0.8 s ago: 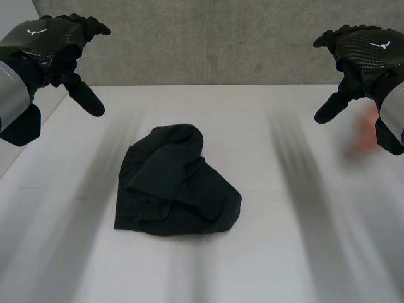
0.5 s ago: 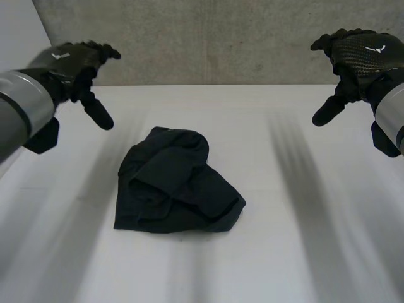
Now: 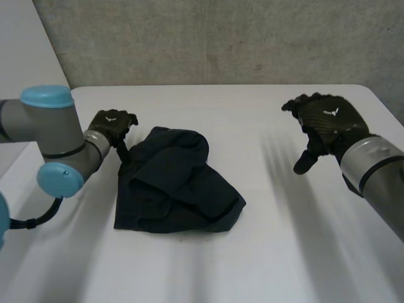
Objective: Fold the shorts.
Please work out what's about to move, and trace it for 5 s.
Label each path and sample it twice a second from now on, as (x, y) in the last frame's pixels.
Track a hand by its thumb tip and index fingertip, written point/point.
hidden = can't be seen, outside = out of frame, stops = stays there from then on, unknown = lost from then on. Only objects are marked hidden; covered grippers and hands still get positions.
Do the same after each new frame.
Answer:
dark shorts: (174, 186) (160, 172) (197, 161) (222, 173) (222, 173) (222, 171) (237, 174) (240, 174) (242, 170) (233, 166) (222, 162)
left robot hand: (127, 161)/(136, 123) (114, 136)/(121, 124) (212, 179)/(223, 162) (209, 140)/(231, 99) (163, 159)/(184, 121) (165, 158)/(177, 143) (165, 174)/(184, 137) (148, 200)/(171, 157) (155, 196)/(168, 174) (145, 173)/(155, 156) (130, 148)/(139, 130)
right robot hand: (297, 170)/(283, 109) (295, 181)/(281, 122) (305, 180)/(294, 122) (319, 176)/(311, 119) (300, 200)/(287, 150) (299, 142)/(287, 126) (308, 143)/(296, 97) (284, 227)/(272, 178) (283, 224)/(274, 199) (284, 192)/(275, 173) (284, 158)/(275, 141)

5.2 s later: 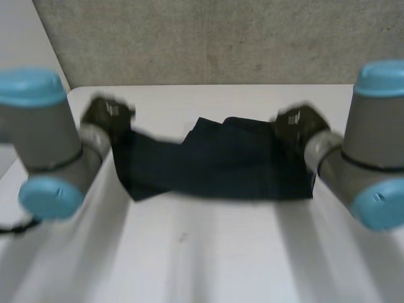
dark shorts: (218, 161) (203, 167) (188, 173) (178, 177) (190, 173) (207, 160) (213, 160) (215, 165) (218, 169) (225, 184) (213, 185)
left robot hand: (124, 138)/(133, 120) (98, 148)/(106, 128) (72, 158)/(80, 136) (62, 160)/(69, 138) (112, 128)/(118, 112) (144, 115)/(148, 102) (143, 133)/(149, 108) (135, 158)/(142, 116) (128, 182)/(136, 125) (119, 172)/(129, 114) (138, 180)/(149, 125)
right robot hand: (284, 145)/(275, 129) (287, 154)/(276, 136) (290, 164)/(277, 142) (289, 169)/(275, 146) (274, 153)/(264, 139) (273, 141)/(267, 129) (281, 155)/(276, 141) (289, 175)/(285, 158) (298, 196)/(294, 175) (286, 152)/(274, 134) (263, 167)/(250, 138)

